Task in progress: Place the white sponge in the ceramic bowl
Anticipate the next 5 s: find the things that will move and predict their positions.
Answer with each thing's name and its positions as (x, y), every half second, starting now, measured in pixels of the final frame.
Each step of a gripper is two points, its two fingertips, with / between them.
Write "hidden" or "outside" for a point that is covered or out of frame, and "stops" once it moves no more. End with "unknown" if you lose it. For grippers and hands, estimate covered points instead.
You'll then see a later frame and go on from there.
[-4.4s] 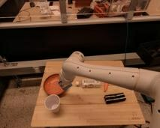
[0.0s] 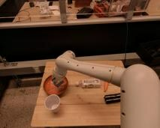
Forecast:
blue-grey sponge: (58, 82) (58, 86) (57, 86) stops
robot's right gripper: (57, 86)/(51, 79) (58, 86)/(51, 79) (60, 88)/(50, 76) stops

